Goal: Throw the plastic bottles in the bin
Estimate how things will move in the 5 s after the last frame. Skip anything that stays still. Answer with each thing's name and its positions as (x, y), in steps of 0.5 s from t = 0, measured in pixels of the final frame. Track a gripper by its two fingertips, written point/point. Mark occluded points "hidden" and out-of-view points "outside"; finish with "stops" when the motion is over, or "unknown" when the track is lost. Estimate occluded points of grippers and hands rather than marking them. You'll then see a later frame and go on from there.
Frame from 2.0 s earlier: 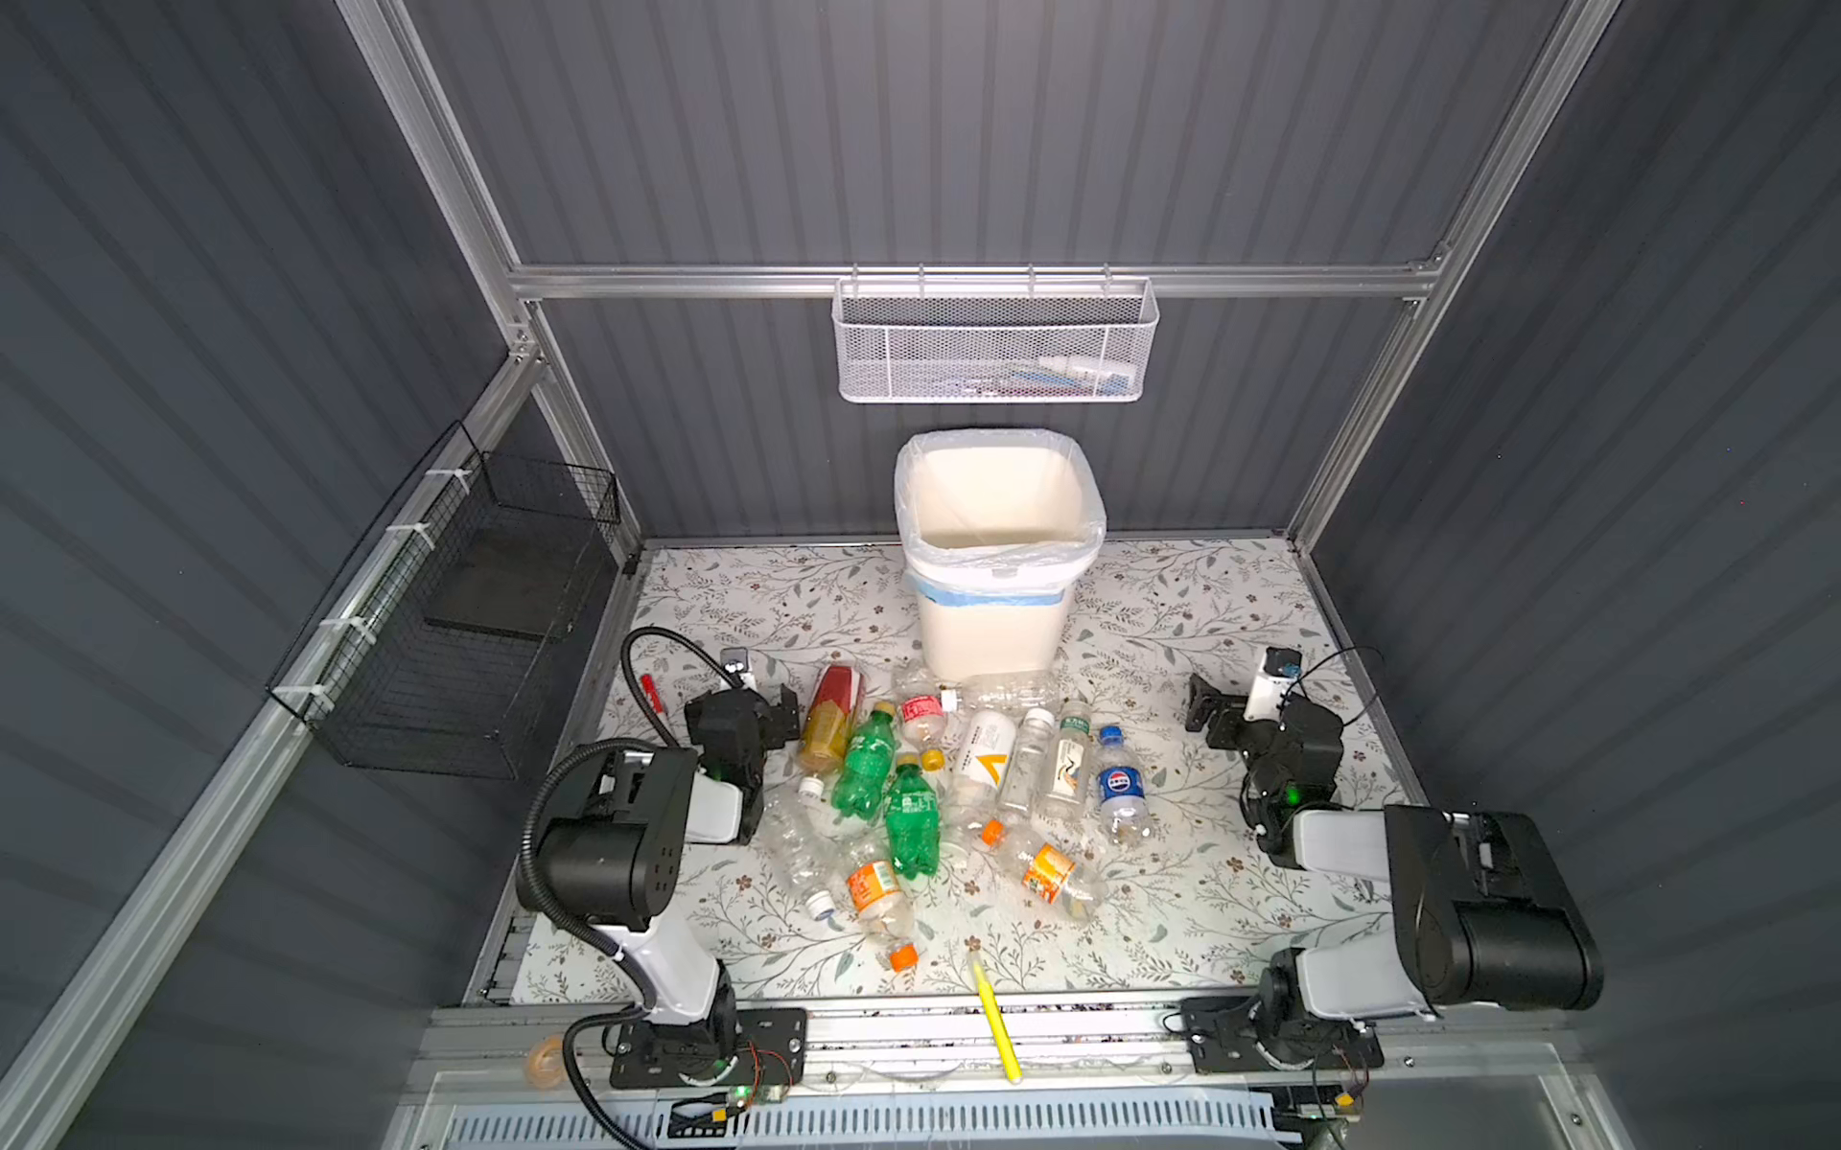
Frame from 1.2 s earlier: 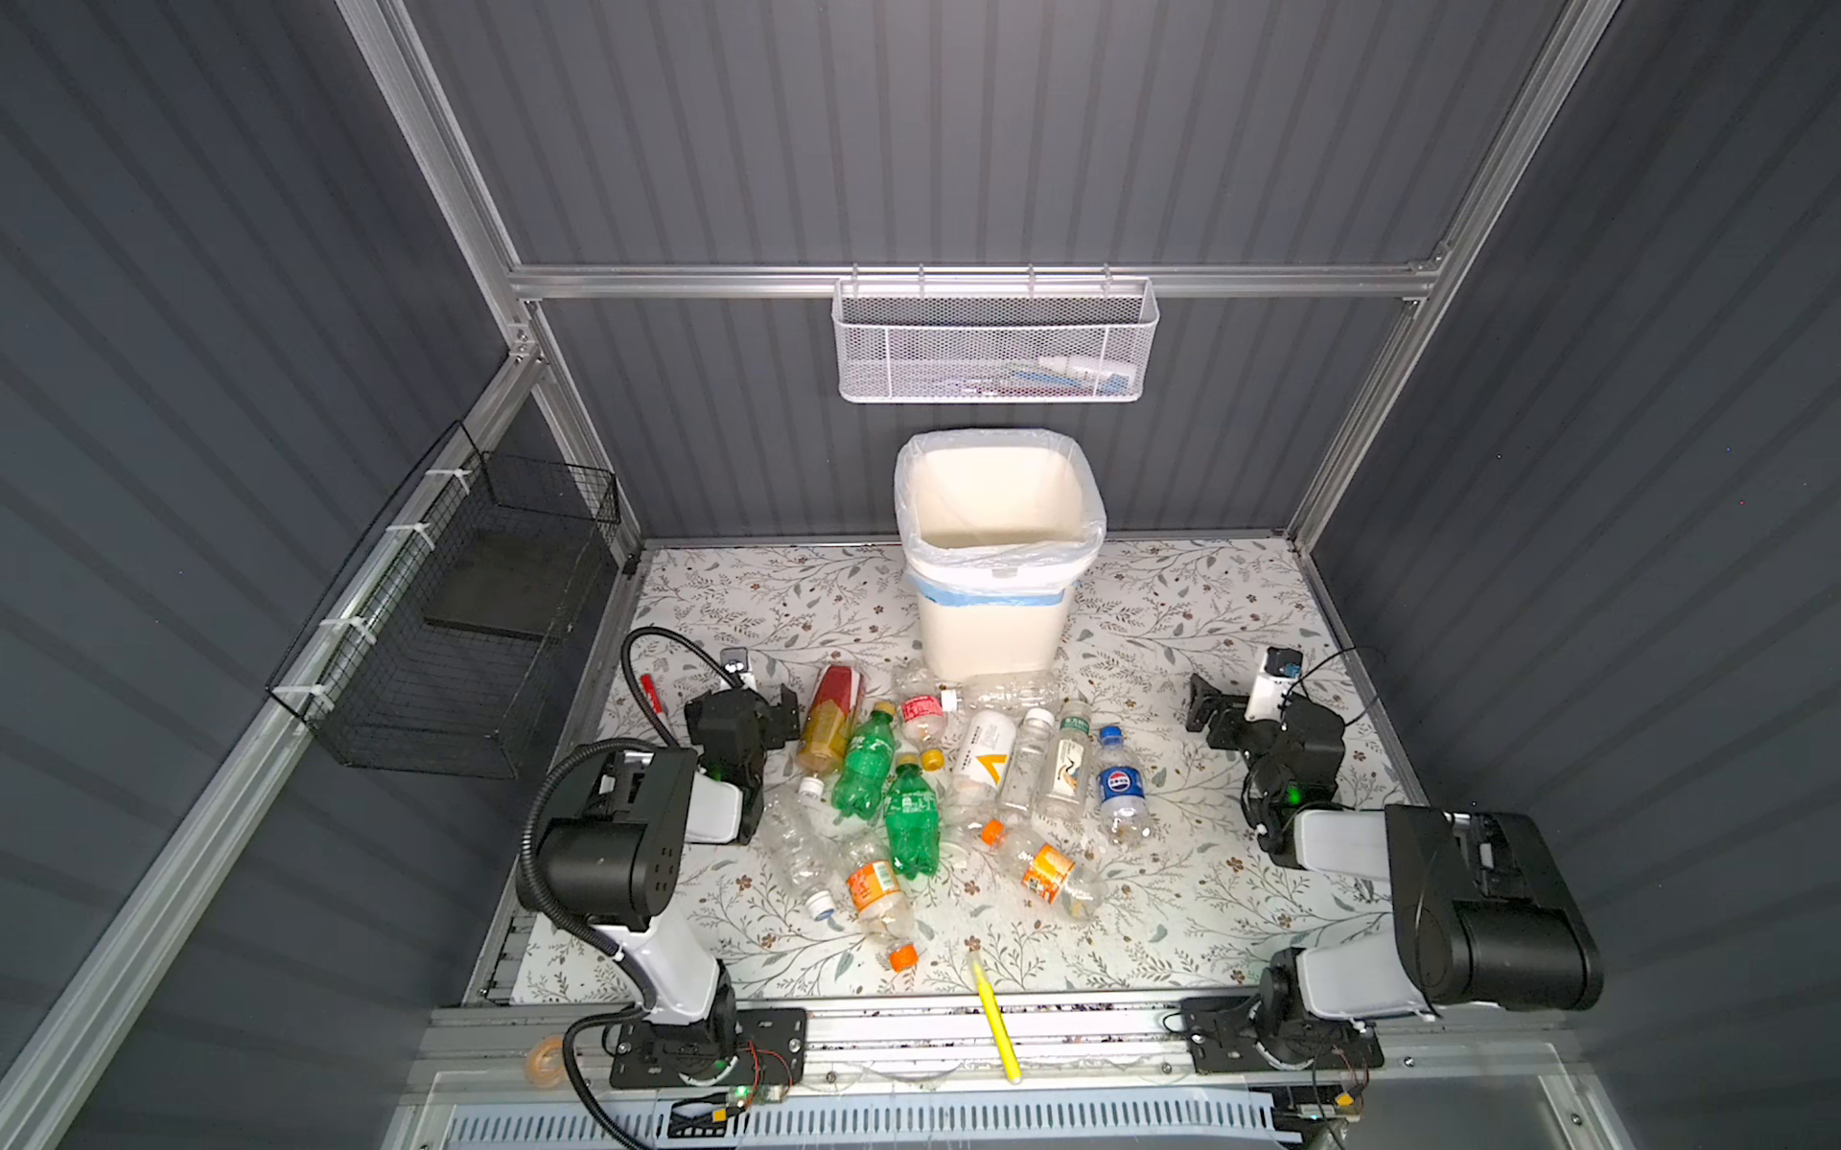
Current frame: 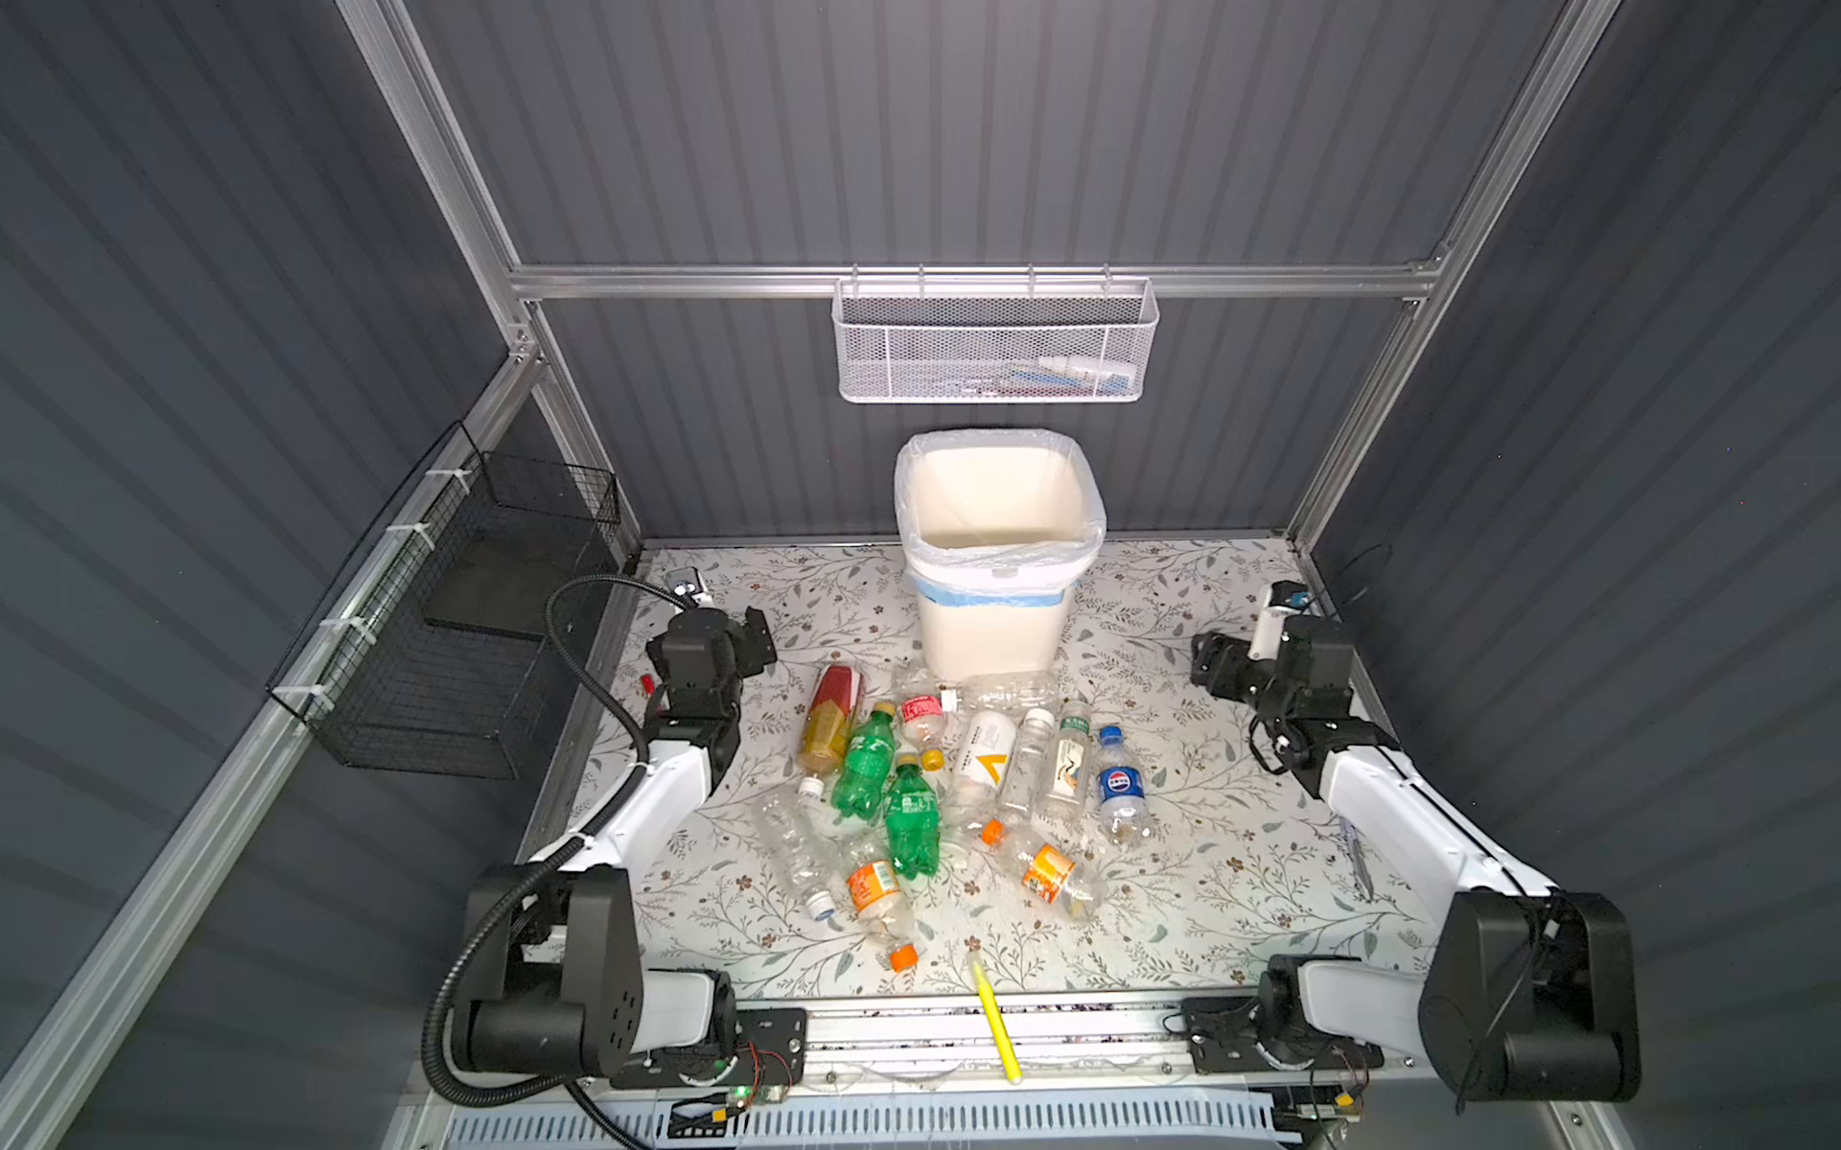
blue-capped clear bottle: (1122, 785) (1122, 785) (1151, 742) (1181, 699) (1308, 613) (1137, 343) (955, 549) hidden hidden hidden hidden
red and amber bottle: (828, 724) (828, 724) (828, 724) (828, 724) (828, 724) (828, 724) (828, 724) (826, 724) (824, 697) (812, 507) (972, 425)
left gripper: (754, 609)/(771, 644) (788, 647)/(800, 690) (803, 652)/(812, 696) (818, 657)/(824, 702) (837, 664)/(843, 710) (846, 667)/(849, 716) (849, 669)/(852, 721) (854, 683)/(856, 733) (847, 655)/(847, 709) (838, 481)/(835, 546) (924, 346)/(918, 414)
right gripper: (1197, 635)/(1194, 681) (1119, 730)/(1116, 776) (1141, 717)/(1142, 765) (1163, 703)/(1168, 754) (1274, 618)/(1262, 690) (1124, 345)/(1136, 418) (1159, 472)/(1179, 528) (1216, 592)/(1216, 635) (1208, 590)/(1208, 633) (1205, 592)/(1205, 635) (1174, 620)/(1184, 663)

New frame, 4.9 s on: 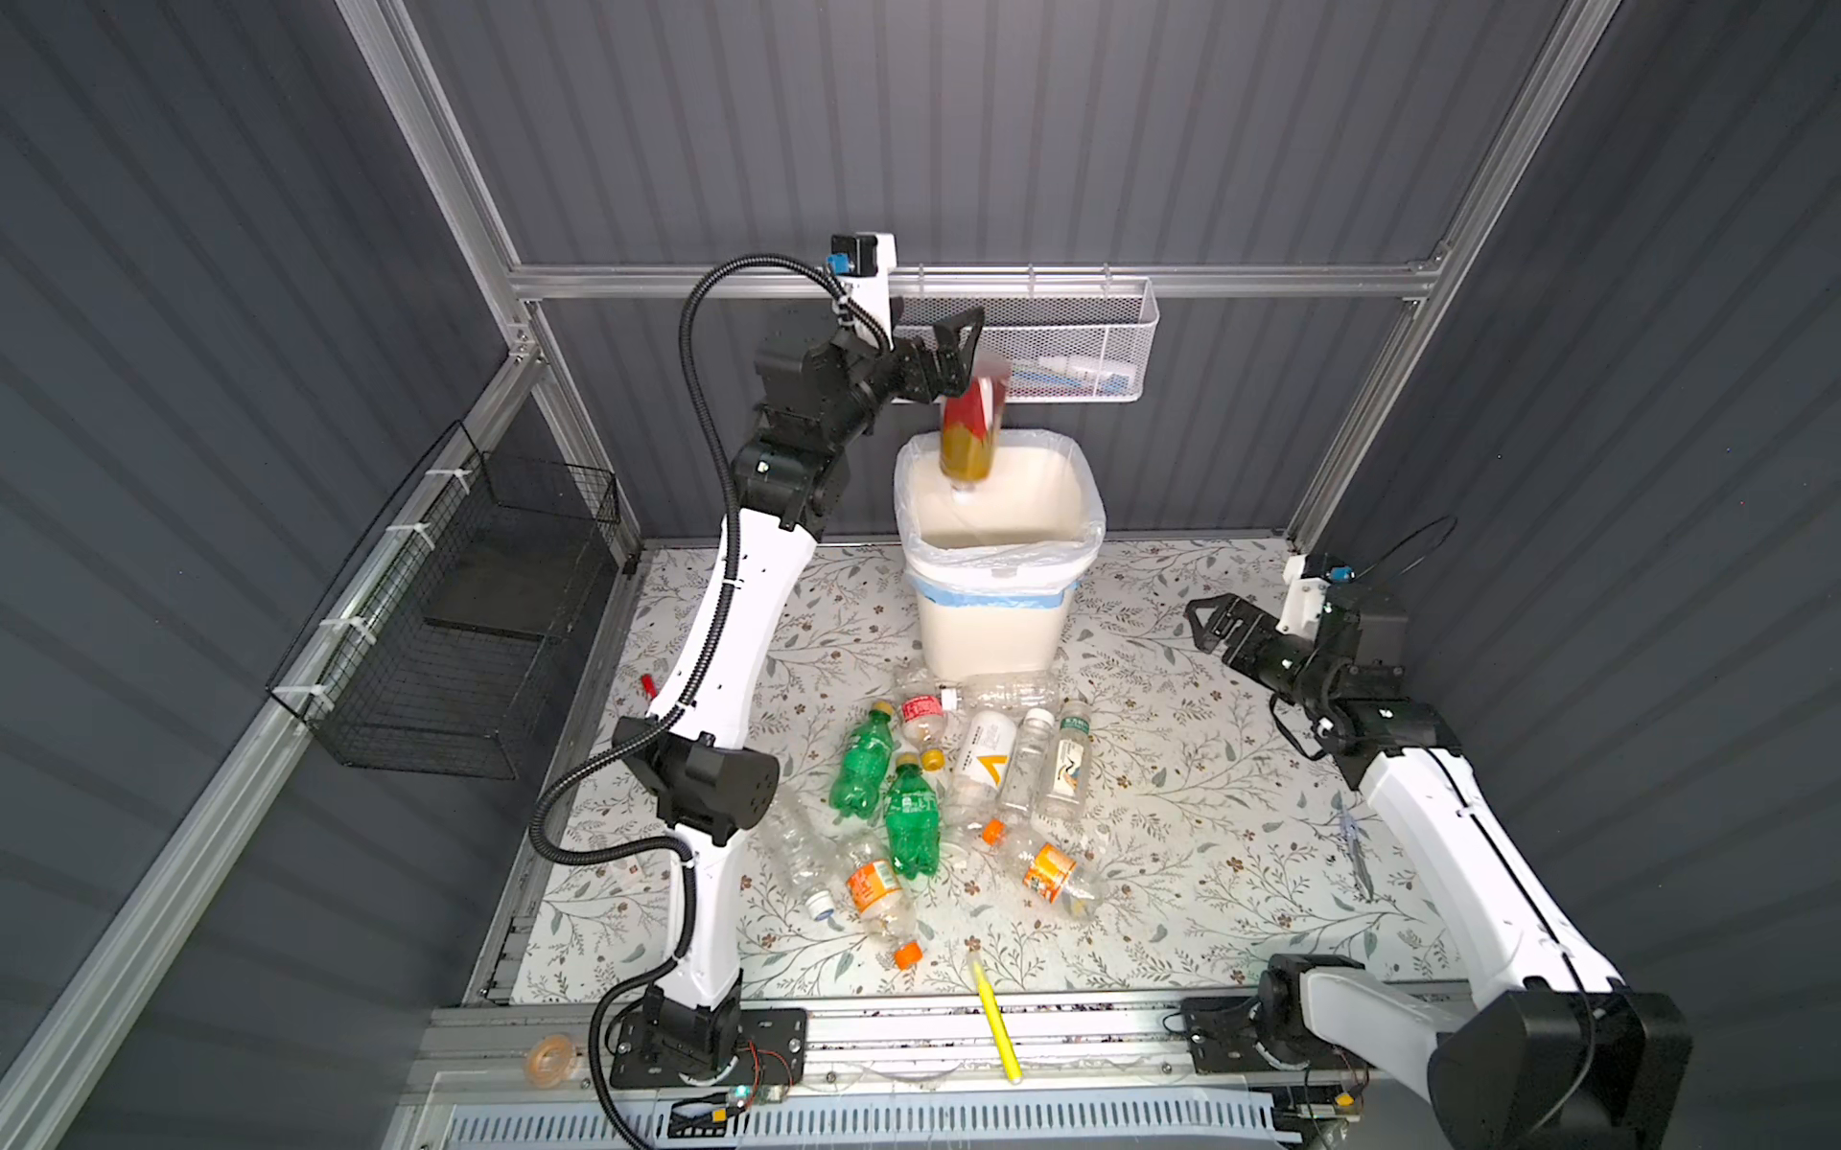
clear bottle with green neck band: (1070, 759) (1070, 759) (1071, 759) (1089, 760) (1131, 749) (1092, 504) (1004, 494) hidden hidden hidden hidden
clear white-capped bottle: (797, 851) (797, 851) (797, 851) (797, 851) (797, 851) (797, 851) (797, 851) (797, 851) (797, 846) (790, 673) (979, 478)
left gripper: (981, 310)/(969, 382) (782, 447)/(789, 506) (779, 631)/(797, 676) (780, 641)/(800, 685) (782, 642)/(800, 688) (776, 658)/(798, 704) (762, 699)/(785, 747) (768, 770)/(794, 811) (806, 809)/(782, 861) (810, 649)/(784, 701) (930, 421)/(914, 479)
right gripper: (1191, 604)/(1200, 647) (1126, 665)/(1139, 709) (1067, 725)/(1061, 771) (1076, 732)/(1069, 775) (1125, 721)/(1119, 765) (1135, 451)/(1160, 500) (1185, 505)/(1174, 551) (1188, 629)/(1168, 667) (1183, 630)/(1163, 667) stops

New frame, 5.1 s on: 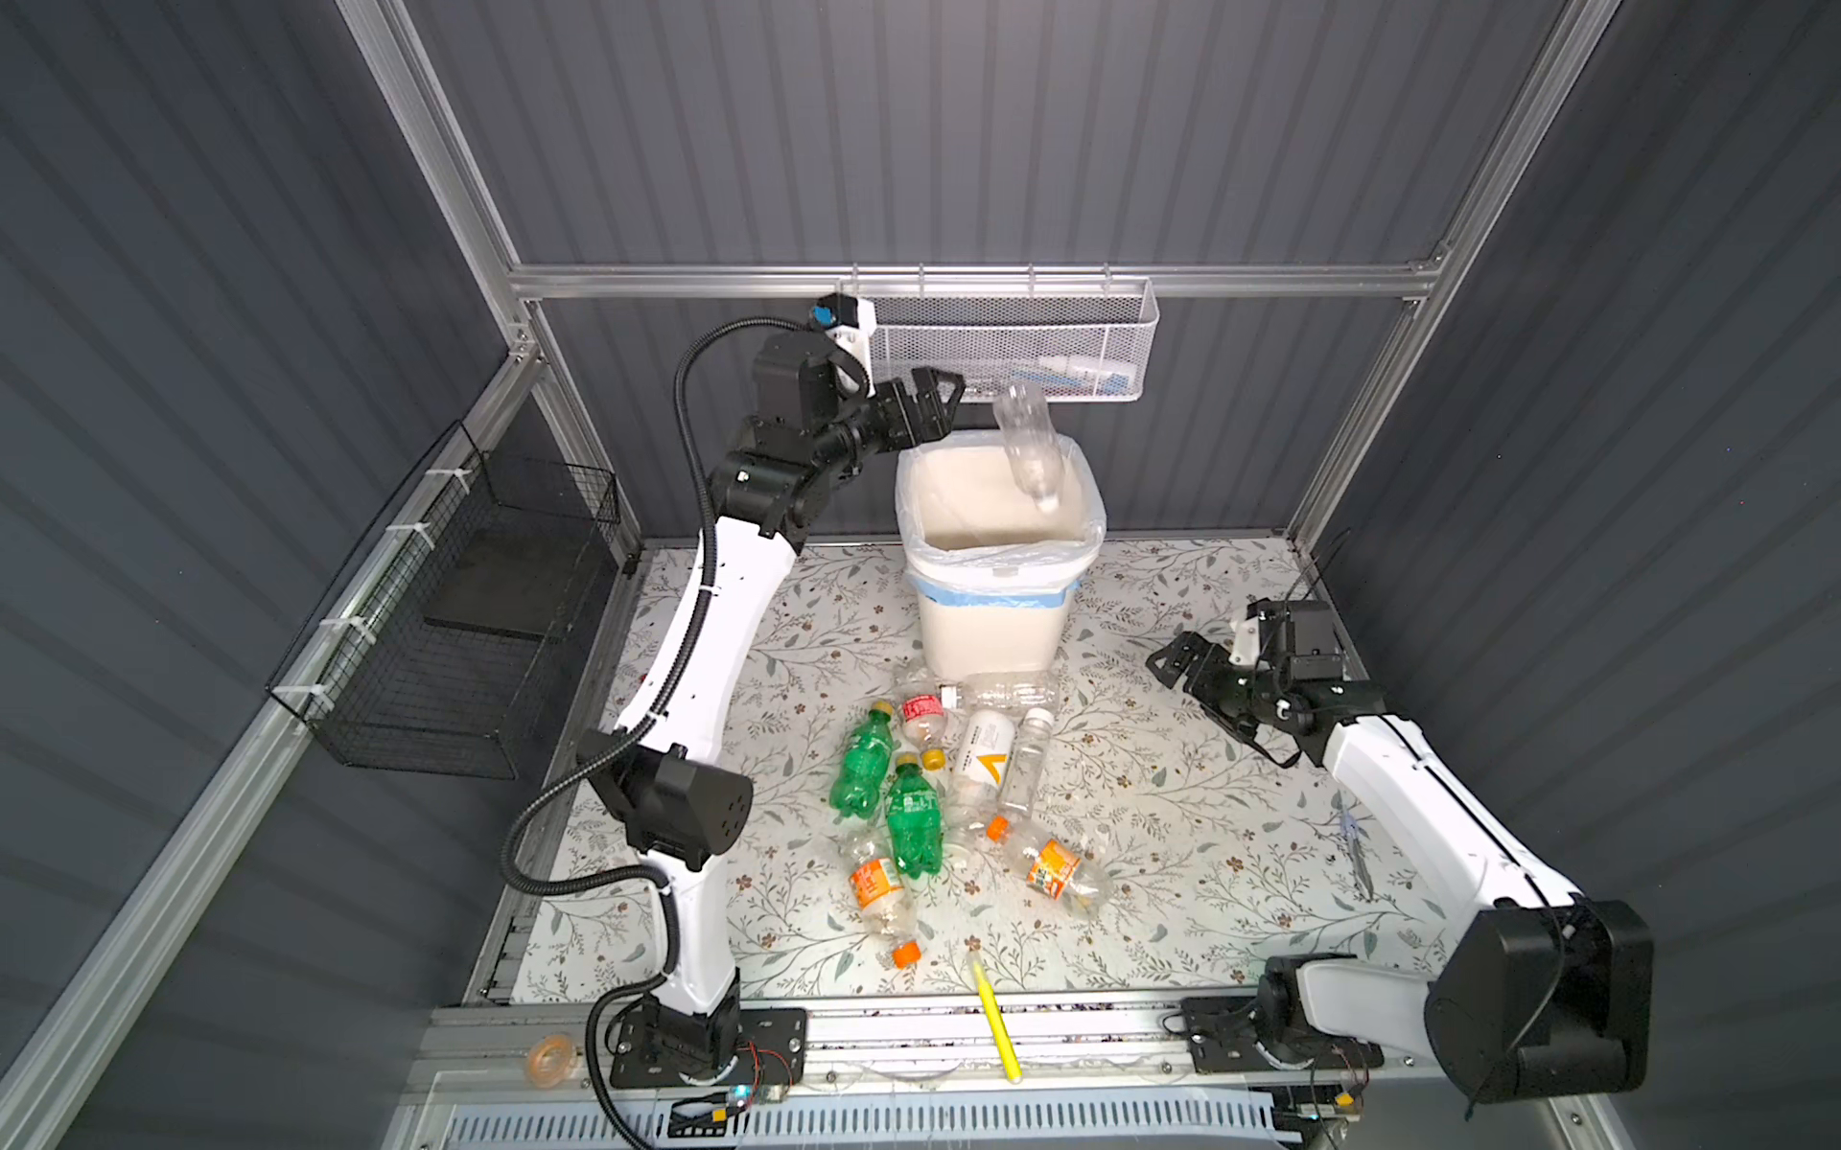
clear white-capped bottle: (1027, 440) (1001, 535) stops
orange-label bottle: (1050, 865) (1050, 865) (1050, 865) (1050, 865) (1079, 865) (1144, 844) (1202, 823) (1196, 731) (1014, 442) (984, 546) hidden
slim clear bottle: (1027, 762) (1027, 762) (1027, 762) (1030, 762) (1049, 757) (1100, 739) (1136, 724) stops
clear white-capped bottle: (1004, 693) (1004, 693) (1004, 693) (1004, 693) (1009, 693) (1035, 695) (1050, 700) stops
left gripper: (961, 374)/(946, 434) (774, 512)/(782, 566) (788, 624)/(805, 673) (797, 635)/(814, 678) (799, 638)/(816, 683) (804, 644)/(818, 687) (806, 650)/(821, 693) (816, 673)/(832, 716) (850, 709)/(861, 756) (862, 706)/(870, 755) (871, 720)/(874, 768)
right gripper: (1171, 638)/(1151, 673) (1105, 690)/(1096, 730) (1039, 822)/(1030, 871) (1030, 845)/(1050, 900) (1059, 848)/(1079, 902) (1123, 826)/(1136, 872) (1180, 802)/(1191, 844) (1188, 701)/(1205, 743) (1091, 382)/(1124, 432) (1259, 467)/(1259, 524) (1212, 680)/(1195, 717)

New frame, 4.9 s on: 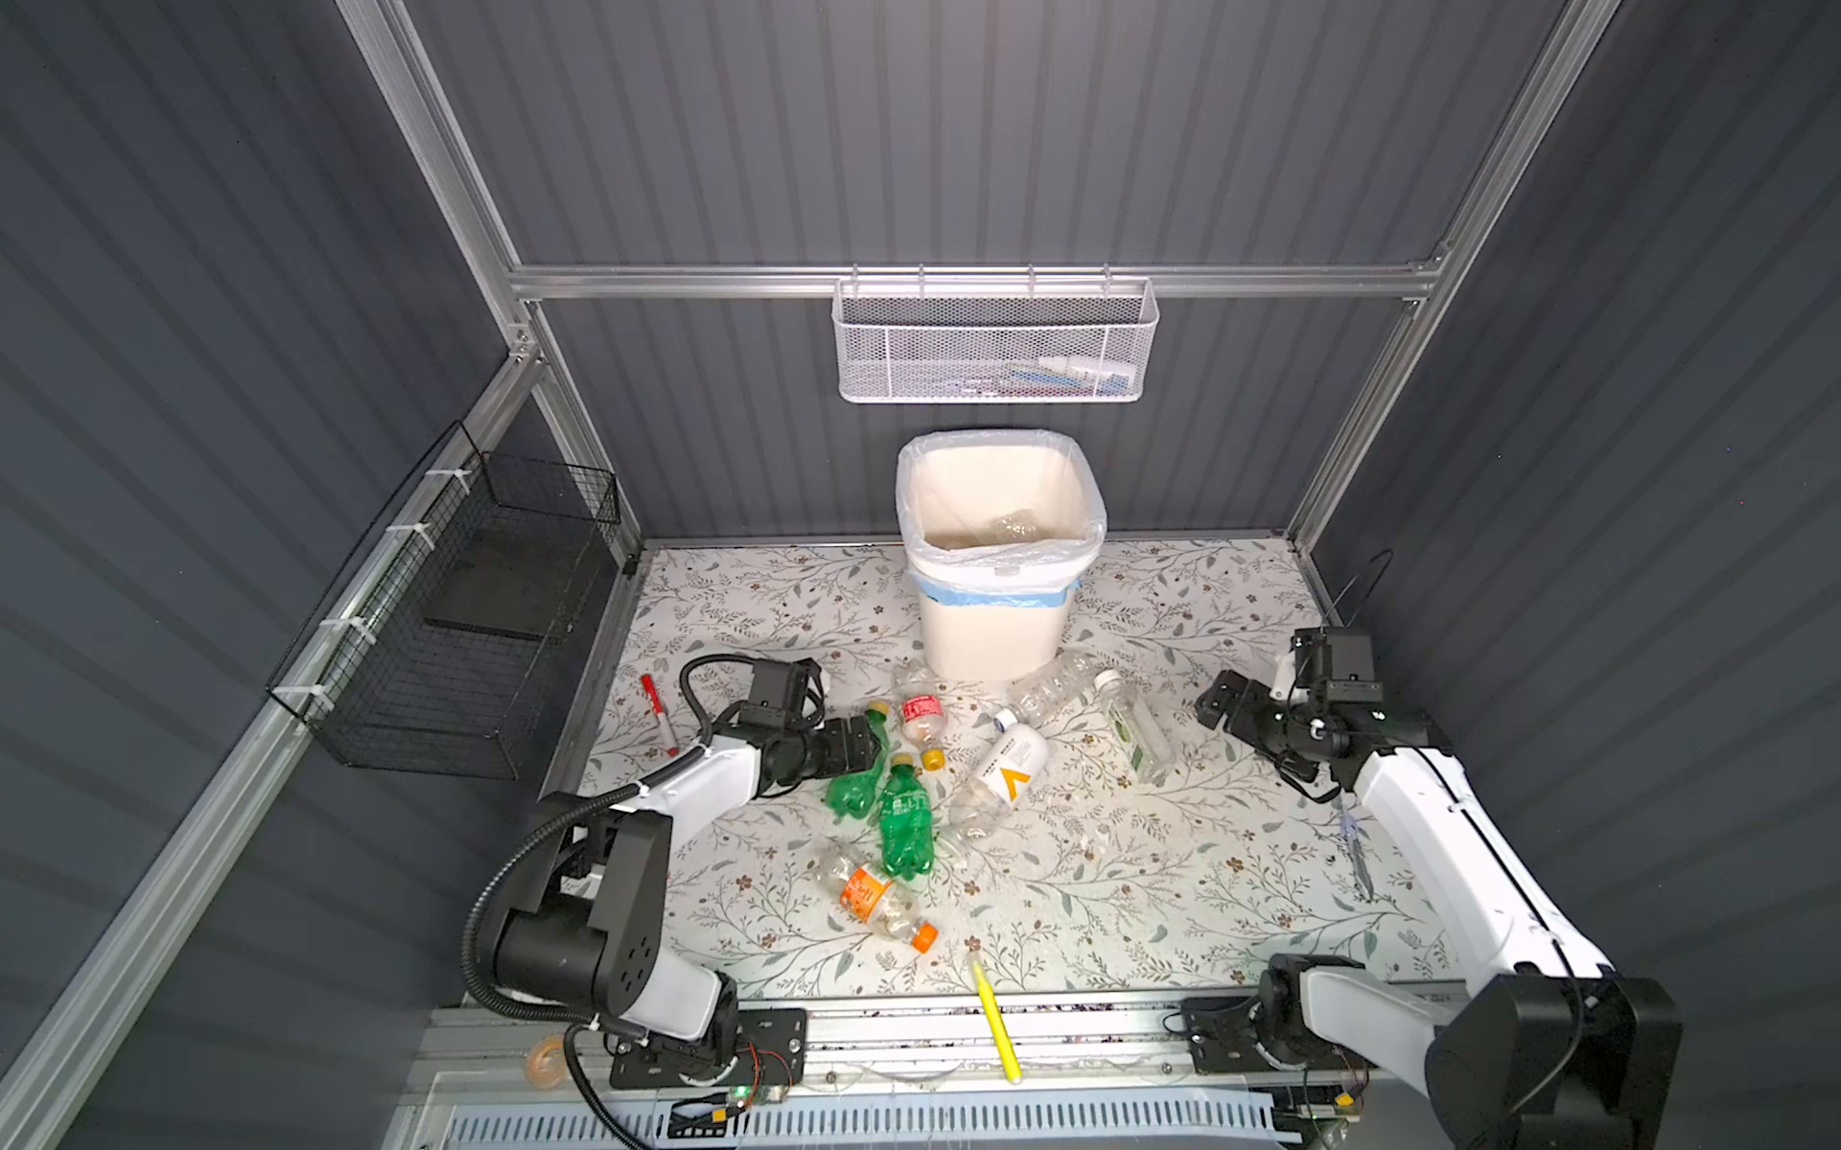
green bottle: (857, 762) (849, 762) (853, 697) (1037, 366) (984, 543) hidden hidden hidden hidden hidden hidden
slim clear bottle: (1133, 724) (1133, 724) (1133, 724) (1133, 724) (1133, 725) (1134, 728) (1150, 737) (1220, 747) (1034, 582) (959, 528) (952, 529)
left gripper: (872, 719)/(874, 768) (869, 724)/(872, 773) (867, 668)/(868, 716) (953, 320)/(935, 399) (805, 464)/(811, 523) (794, 642)/(809, 688) (800, 647)/(815, 693) (808, 655)/(823, 699) (802, 681)/(810, 729) (825, 734)/(840, 777) (866, 814)/(857, 869)
right gripper: (1214, 678)/(1197, 716) (1202, 687)/(1182, 722) (1193, 687)/(1173, 721) (1187, 685)/(1164, 719) (1175, 690)/(1153, 725) (1120, 694)/(1111, 738) (1141, 713)/(1132, 759) (1208, 716)/(1191, 756) (1144, 472)/(1167, 519) (1166, 491)/(1194, 532) (1184, 577)/(1205, 612)

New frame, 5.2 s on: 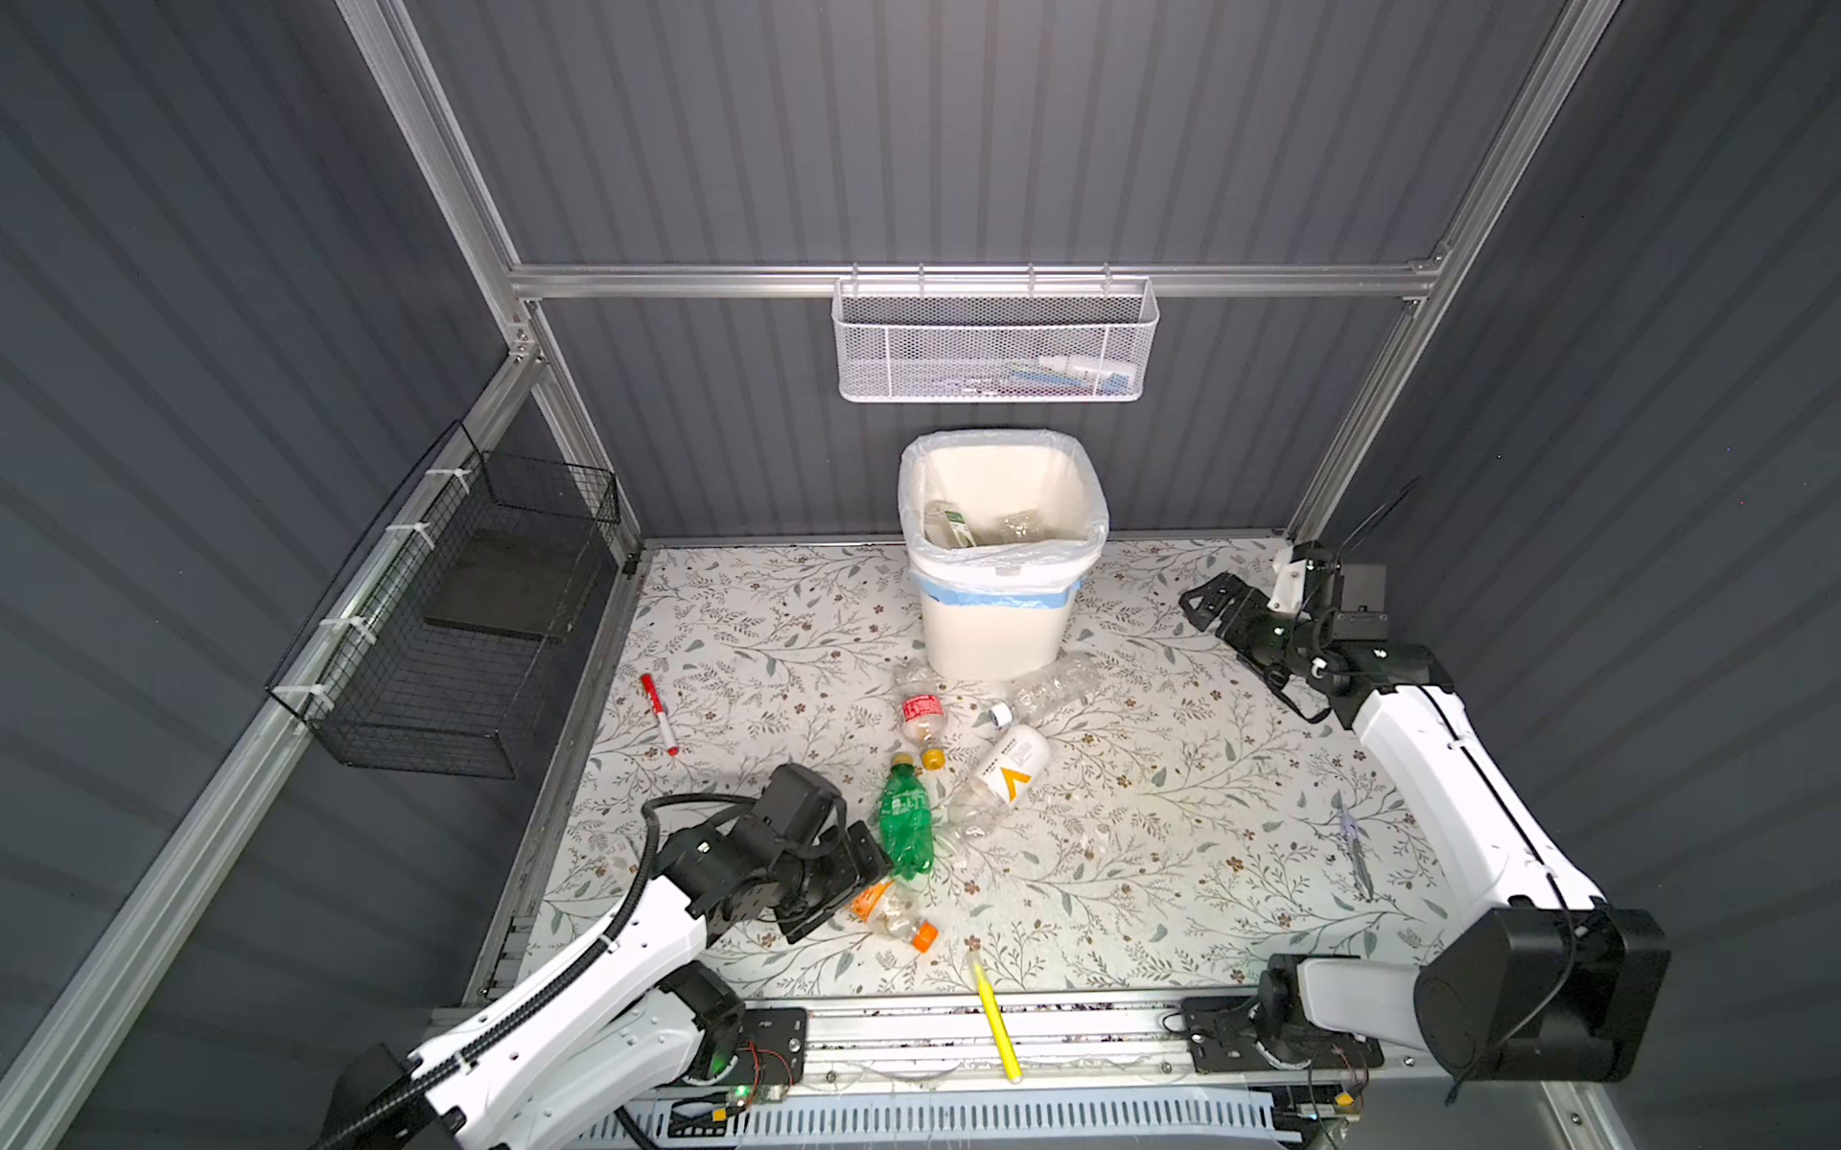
orange-label bottle: (872, 897) (861, 898) (852, 808) (910, 455) (995, 538) stops
clear white-capped bottle: (1050, 693) (1050, 693) (1050, 693) (1050, 693) (1050, 693) (1050, 693) (1051, 693) (1085, 704) (1179, 681) (1140, 463) (980, 523)
left gripper: (880, 842)/(857, 906) (877, 859)/(843, 913) (873, 764)/(839, 821) (909, 369)/(896, 435) (842, 410)/(849, 461) (811, 534)/(824, 581) (783, 650)/(800, 693) (788, 650)/(805, 693) (810, 658)/(825, 698) (865, 678)/(874, 718) (882, 671)/(893, 711)
right gripper: (1182, 595)/(1202, 630) (1188, 611)/(1206, 645) (1194, 621)/(1209, 655) (1179, 635)/(1200, 668) (1154, 648)/(1177, 684) (1097, 653)/(1122, 699) (1045, 659)/(1071, 714) (1080, 681)/(1106, 729) (1182, 652)/(1206, 702) (1193, 411)/(1223, 474) (1202, 479)/(1227, 527)

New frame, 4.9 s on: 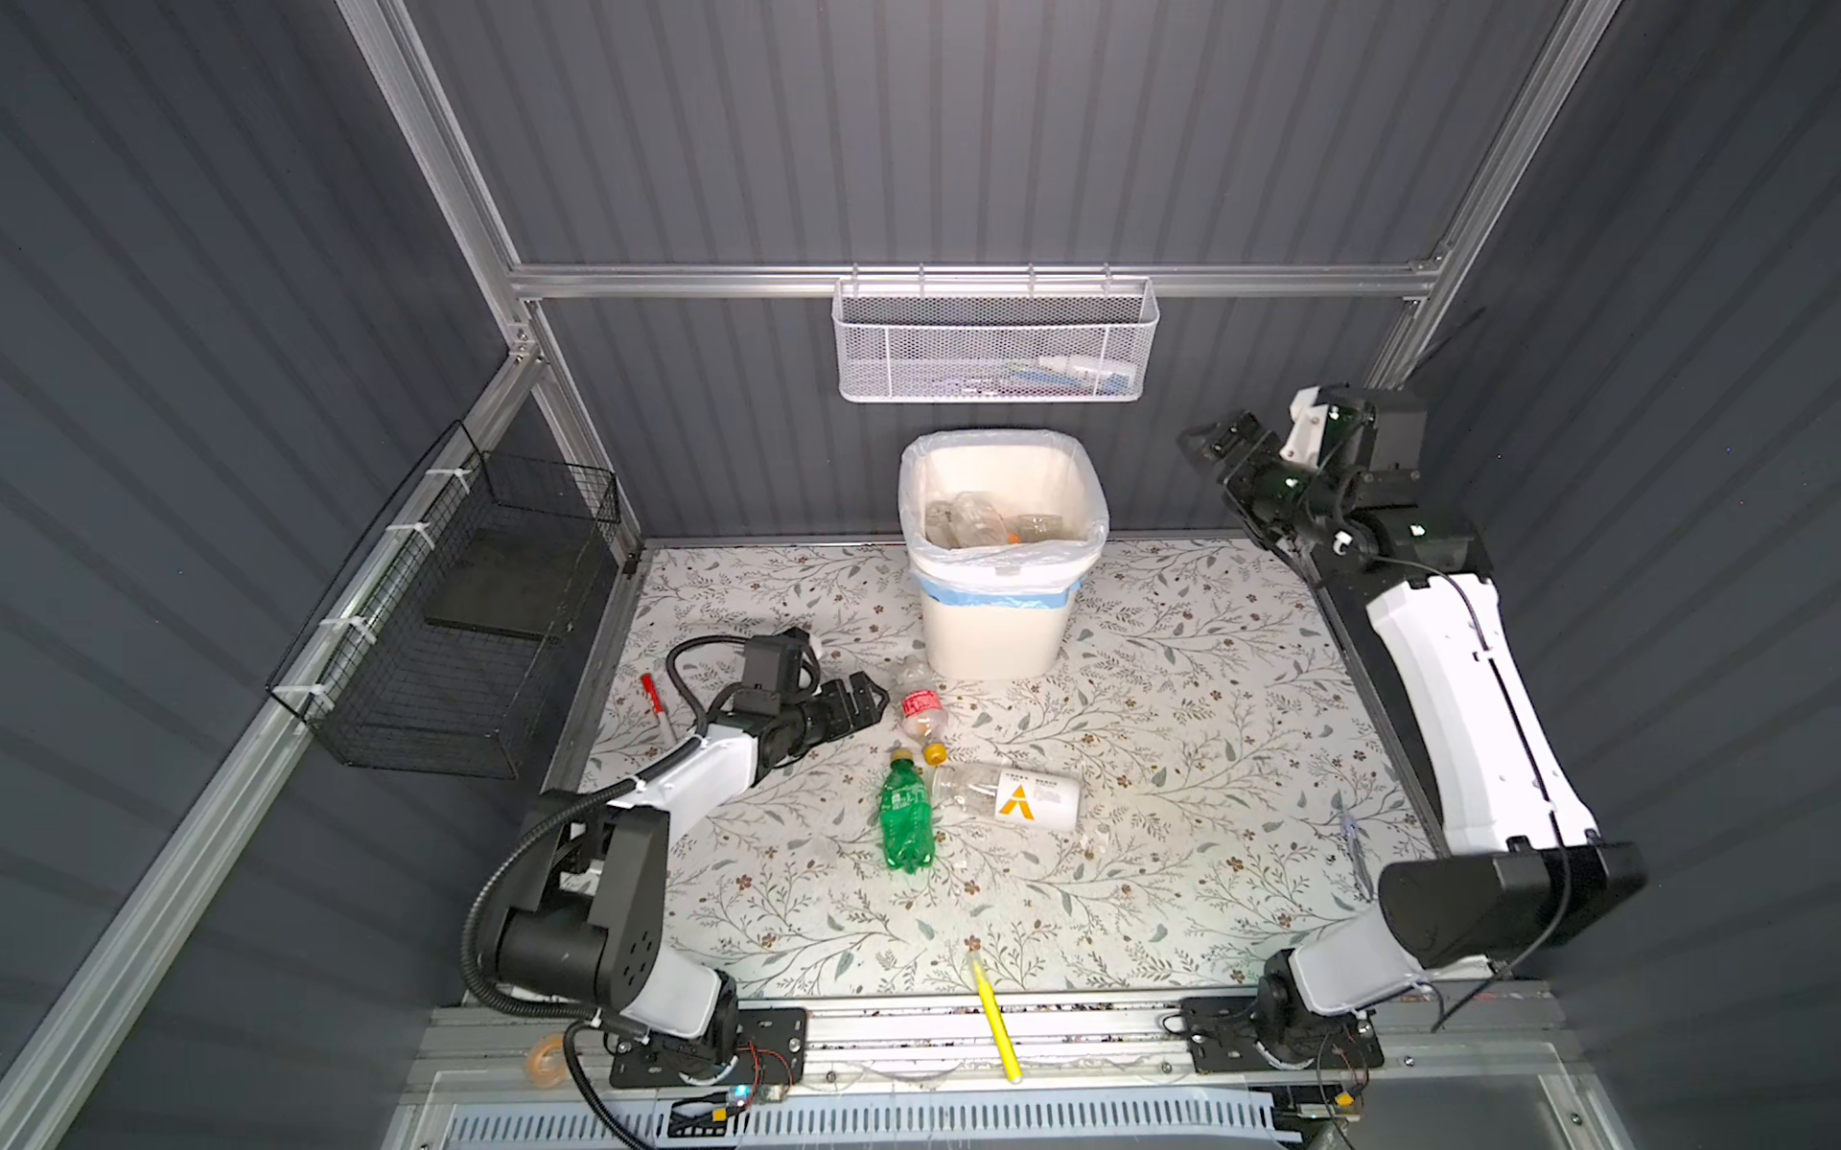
red-label bottle with yellow cap: (920, 710) (920, 710) (913, 710) (890, 694) (936, 601) (1053, 520) stops
white-label bottle with yellow logo: (1015, 796) (1015, 796) (1015, 796) (1015, 796) (1015, 796) (1015, 796) (1015, 796) (1015, 796) (1029, 795) (1107, 769) (1185, 670)
left gripper: (872, 676)/(883, 716) (920, 656)/(931, 693) (916, 658)/(922, 698) (896, 642)/(890, 685) (874, 512)/(873, 561) (883, 374)/(886, 431) (794, 549)/(808, 598) (788, 630)/(805, 676) (794, 645)/(809, 691) (803, 658)/(820, 701) (846, 693)/(857, 736)
right gripper: (1200, 434)/(1225, 486) (1210, 649)/(1230, 683) (1196, 673)/(1219, 707) (1184, 679)/(1211, 711) (1177, 682)/(1205, 714) (1174, 684)/(1200, 716) (1087, 690)/(1070, 730) (1004, 782)/(1030, 828) (998, 791)/(1029, 832) (1082, 753)/(1096, 801) (1162, 661)/(1179, 707)

